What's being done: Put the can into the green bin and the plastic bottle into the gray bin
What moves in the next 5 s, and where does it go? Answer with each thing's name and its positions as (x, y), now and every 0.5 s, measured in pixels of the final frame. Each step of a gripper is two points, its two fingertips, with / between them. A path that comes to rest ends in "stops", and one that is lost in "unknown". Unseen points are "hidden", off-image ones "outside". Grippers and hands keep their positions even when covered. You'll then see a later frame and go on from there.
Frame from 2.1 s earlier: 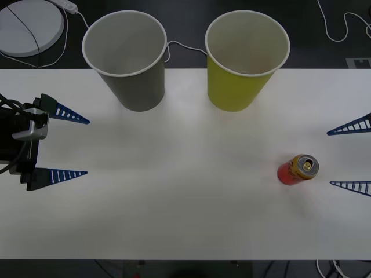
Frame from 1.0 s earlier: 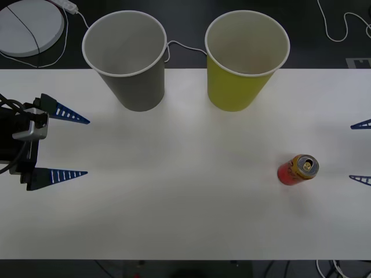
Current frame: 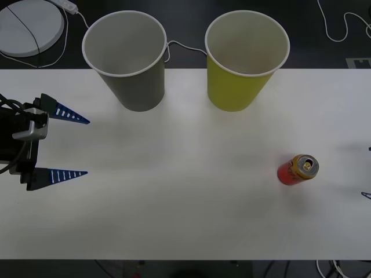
red and gold Coca-Cola can: (298, 170) (298, 170) (298, 170) (298, 170) (298, 170) (298, 170) (297, 169) (296, 168) (298, 165) (302, 161) (309, 156)
robot's right gripper: (363, 193)/(370, 151) (353, 200)/(362, 161) (341, 197)/(355, 165) (317, 200)/(334, 170) (296, 196)/(313, 166) (279, 186)/(296, 158) (273, 183)/(290, 155) (279, 171)/(284, 164) (281, 168)/(284, 160) (290, 168)/(293, 160) (294, 164)/(296, 155)

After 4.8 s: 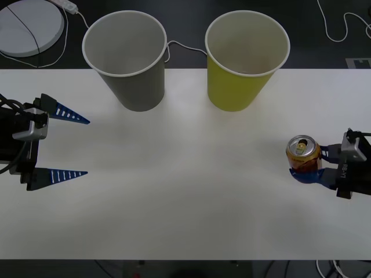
red and gold Coca-Cola can: (304, 159) (315, 151) (331, 128) (337, 98) (331, 64) (310, 38) (284, 20) (262, 14) (254, 15) (241, 61) (238, 73)
robot's right gripper: (290, 166)/(293, 157) (301, 160)/(304, 151) (315, 143)/(318, 134) (320, 114)/(324, 105) (315, 81)/(320, 72) (296, 55)/(301, 47) (273, 37)/(278, 29) (252, 30)/(258, 23) (249, 28)/(255, 19) (250, 36)/(270, 3) (271, 46)/(287, 10)

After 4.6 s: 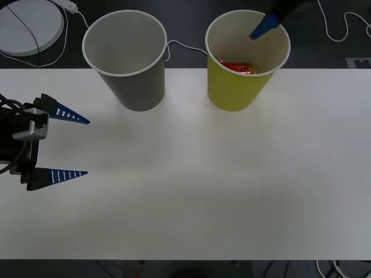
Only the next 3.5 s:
robot's right gripper: (253, 36)/(272, 3) (274, 49)/(290, 12) (298, 69)/(308, 28) (321, 105)/(322, 56) (345, 140)/(339, 87) (357, 155)/(350, 104) (367, 176)/(359, 126) (368, 188)/(359, 137)

